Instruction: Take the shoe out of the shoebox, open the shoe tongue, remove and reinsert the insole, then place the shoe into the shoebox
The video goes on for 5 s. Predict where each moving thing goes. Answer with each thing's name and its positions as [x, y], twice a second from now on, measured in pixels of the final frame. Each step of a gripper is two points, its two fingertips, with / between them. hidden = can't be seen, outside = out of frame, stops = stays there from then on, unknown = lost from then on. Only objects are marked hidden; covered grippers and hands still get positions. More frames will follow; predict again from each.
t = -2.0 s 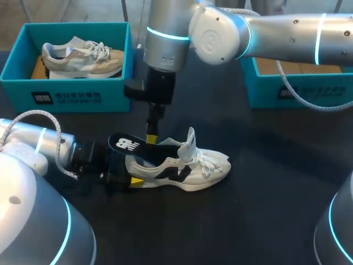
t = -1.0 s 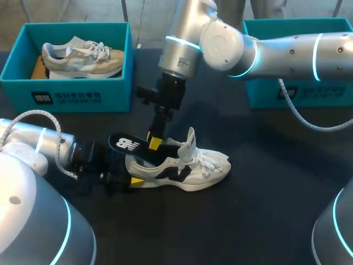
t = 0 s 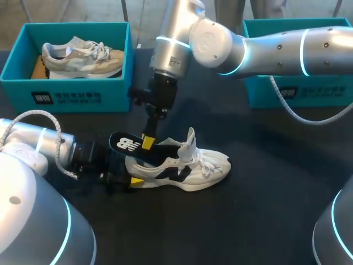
black insole with blue underside: [155, 153] [154, 153] [145, 141] [138, 124] [132, 102] [129, 90] [131, 87] [144, 67] [160, 45] [176, 31] [193, 31]
robot's right gripper: [146, 149]/[145, 148] [145, 150]/[144, 150] [137, 134]/[137, 134] [128, 116]/[128, 115] [119, 93]/[119, 93] [123, 82]/[123, 81] [124, 82]/[124, 82] [138, 57]/[138, 57] [158, 29]/[158, 29] [172, 7]/[172, 7] [192, 6]/[192, 6]

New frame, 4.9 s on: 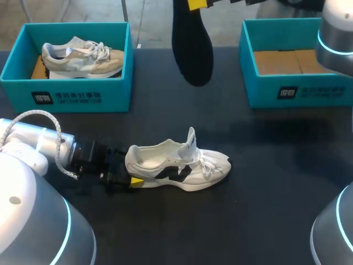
black insole with blue underside: [190, 29] [206, 41] [218, 51] [219, 55] [241, 53] [254, 55] [256, 68] [251, 85] [247, 92] [243, 94] [240, 95]
robot's right gripper: [189, 6]/[189, 6] [205, 17]/[205, 17] [219, 28]/[219, 28] [220, 30]/[220, 30] [241, 25]/[241, 25] [259, 26]/[259, 26] [257, 42]/[257, 42] [253, 63]/[253, 63] [247, 74]/[247, 74] [243, 74]/[243, 74] [243, 74]/[243, 74]

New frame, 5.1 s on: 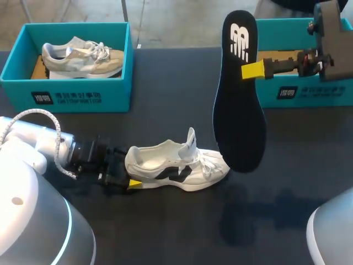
robot's left gripper: [143, 159]/[141, 183] [133, 159]/[130, 182] [124, 154]/[119, 177] [121, 148]/[116, 170] [126, 147]/[122, 169] [131, 143]/[128, 166] [133, 138]/[130, 163] [136, 137]/[134, 162] [137, 136]/[135, 162] [139, 128]/[136, 152] [153, 127]/[151, 149]

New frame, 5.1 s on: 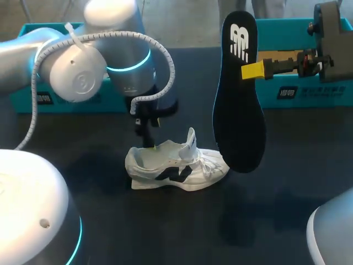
white sneaker with black logo: [178, 166] [178, 166] [178, 166] [177, 167] [170, 167] [164, 161] [166, 155] [167, 154] [175, 152] [185, 157] [190, 163]
robot's left gripper: [156, 127]/[153, 148] [164, 137]/[163, 152] [170, 146]/[169, 157] [170, 156]/[170, 157] [165, 154]/[165, 155] [162, 147]/[161, 147] [170, 140]/[168, 141] [171, 140]/[169, 140] [180, 139]/[179, 139] [194, 144]/[193, 144] [199, 153]/[198, 153]

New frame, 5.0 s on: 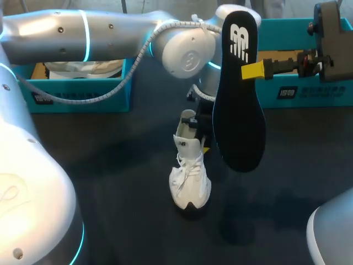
black insole with blue underside: [239, 96] [239, 96] [239, 96] [244, 90] [253, 82] [261, 68] [257, 57] [253, 50] [247, 38] [237, 30] [225, 26]
robot's left gripper: [199, 153]/[198, 153] [208, 155]/[196, 153] [222, 131]/[193, 130] [220, 105]/[190, 108] [209, 86]/[178, 93] [200, 81]/[169, 92] [198, 81]/[168, 93] [200, 55]/[173, 74] [195, 27]/[173, 51] [203, 6]/[188, 34] [212, 2]/[202, 33]
robot's right gripper: [242, 74]/[242, 74] [242, 74]/[242, 74] [242, 74]/[242, 74] [242, 74]/[243, 74] [259, 59]/[259, 59] [267, 42]/[267, 42] [259, 34]/[260, 34] [255, 32]/[255, 32] [251, 17]/[251, 17] [239, 11]/[239, 11] [228, 9]/[228, 10]

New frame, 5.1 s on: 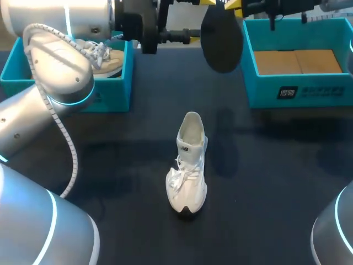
black insole with blue underside: [222, 25] [222, 20] [219, 18] [214, 18] [211, 19] [211, 20] [211, 26] [206, 33] [204, 36] [202, 40] [201, 49]
robot's left gripper: [214, 3]/[205, 33] [217, 17]/[215, 31] [217, 25]/[216, 27] [210, 23]/[210, 25] [205, 25]/[205, 27] [206, 24]/[206, 26] [208, 26]/[208, 28] [201, 30]/[201, 33] [199, 28]/[199, 30] [197, 30]/[196, 32] [196, 41]/[196, 41]
robot's right gripper: [225, 9]/[225, 9] [225, 6]/[225, 7] [224, 3]/[226, 13] [245, 5]/[247, 37] [264, 13]/[262, 43] [272, 17]/[269, 48] stops

